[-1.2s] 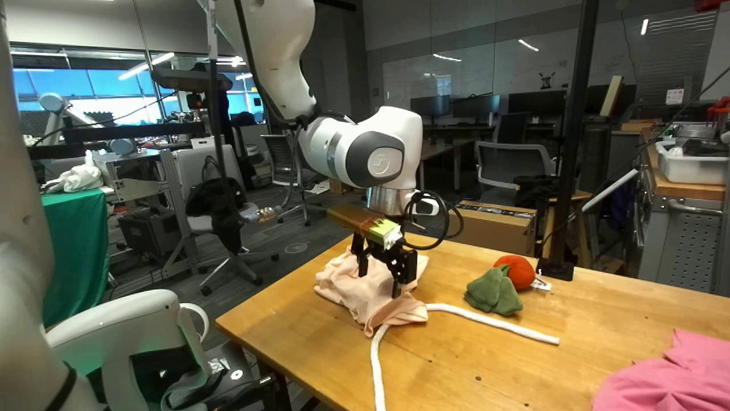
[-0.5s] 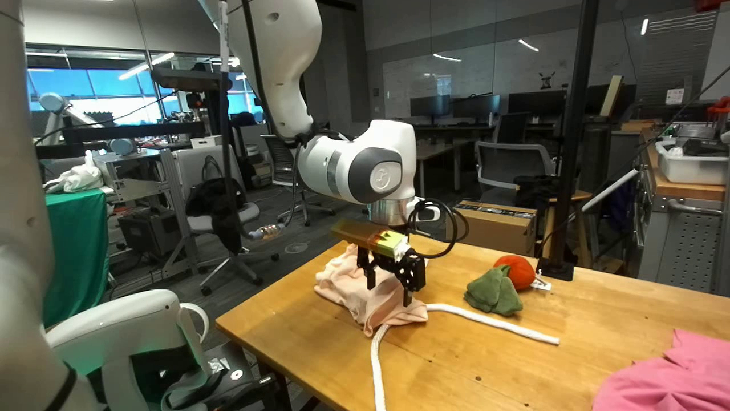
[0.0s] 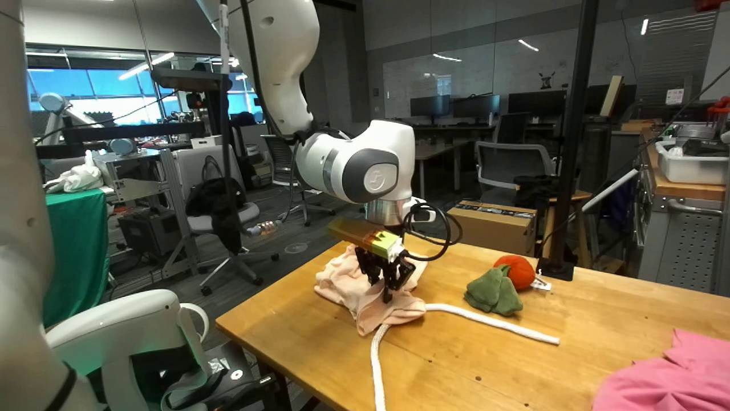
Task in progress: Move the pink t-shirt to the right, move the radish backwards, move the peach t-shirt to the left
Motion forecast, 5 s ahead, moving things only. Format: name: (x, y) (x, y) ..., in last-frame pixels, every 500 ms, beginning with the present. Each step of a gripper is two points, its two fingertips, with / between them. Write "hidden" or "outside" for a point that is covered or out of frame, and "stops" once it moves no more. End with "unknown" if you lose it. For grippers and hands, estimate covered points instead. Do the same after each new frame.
peach t-shirt: (371, 288) (370, 286) (367, 281) (364, 275) (365, 266) (365, 257) (362, 253) (359, 250) (359, 252) stops
gripper: (388, 300)/(375, 293) (368, 288)/(367, 287) (351, 264)/(350, 263) (351, 244)/(350, 243) (366, 226)/(365, 225) (366, 210)/(366, 209) (349, 203)/(348, 202) (340, 200)/(340, 199) (351, 213)/(345, 205) (382, 231)/(361, 215) (395, 222)/(364, 208)

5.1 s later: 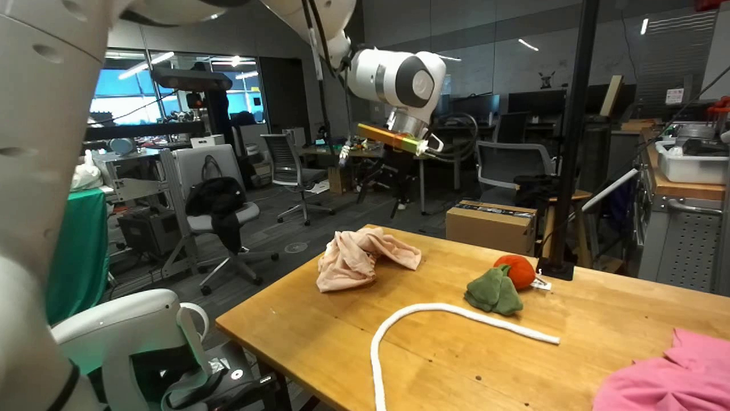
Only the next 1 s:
gripper: (393, 218)/(361, 204) (378, 185)/(342, 175) (366, 171)/(328, 168)

